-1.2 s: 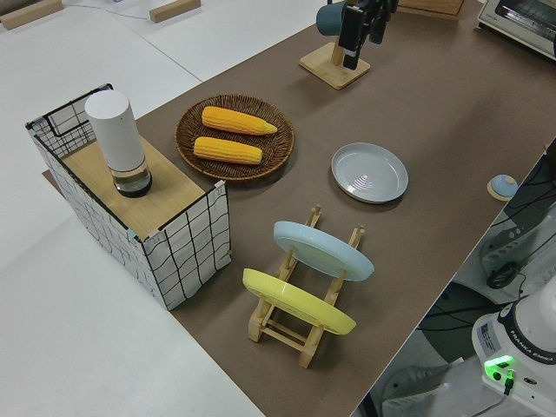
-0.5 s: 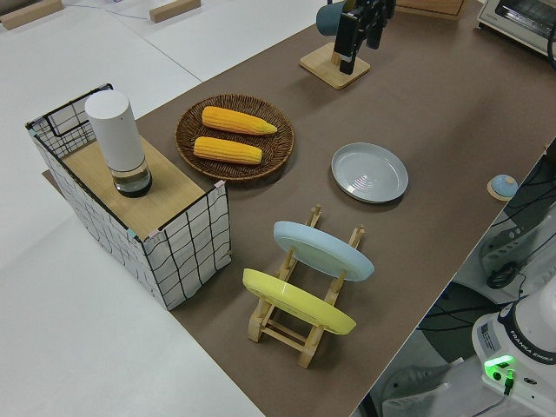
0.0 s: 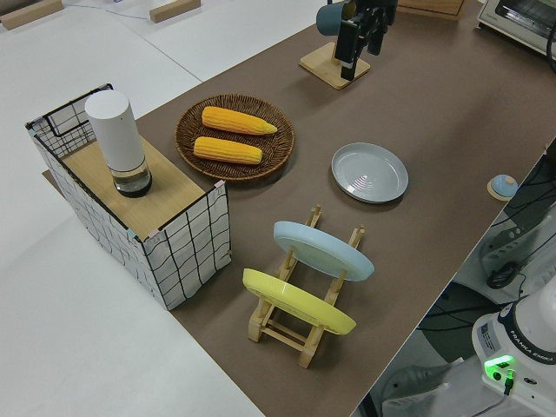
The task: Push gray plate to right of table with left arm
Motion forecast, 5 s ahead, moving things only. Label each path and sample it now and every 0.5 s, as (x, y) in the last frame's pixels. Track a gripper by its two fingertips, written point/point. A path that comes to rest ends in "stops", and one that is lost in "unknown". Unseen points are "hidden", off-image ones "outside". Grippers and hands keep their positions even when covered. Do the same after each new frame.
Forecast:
gray plate: (370, 173) (370, 173) (370, 173) (370, 173) (370, 173) (370, 174) (369, 175) (369, 174) (380, 159) (391, 143) (402, 127)
black robot gripper: (347, 78)/(373, 53) (346, 116)/(370, 89) (345, 153)/(368, 125) (345, 180)/(367, 152) (346, 204)/(366, 177) (348, 206)/(363, 186) (350, 205)/(359, 192) (354, 202)/(356, 197) (368, 186)/(370, 181) (382, 169)/(384, 165) (397, 152)/(398, 148)

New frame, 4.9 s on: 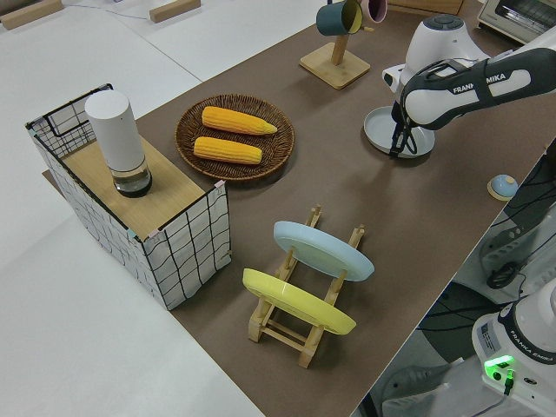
gray plate: (399, 132) (410, 114) (423, 99) (429, 94) stops
black robot gripper: (393, 157)/(394, 153) (407, 138)/(409, 134) (423, 123)/(424, 119) (430, 122)/(434, 111) (431, 128)/(438, 105) (434, 102)/(441, 80) (428, 84)/(437, 61) (406, 78)/(423, 53) (385, 72)/(409, 46) (370, 68)/(395, 41) (357, 64)/(382, 38)

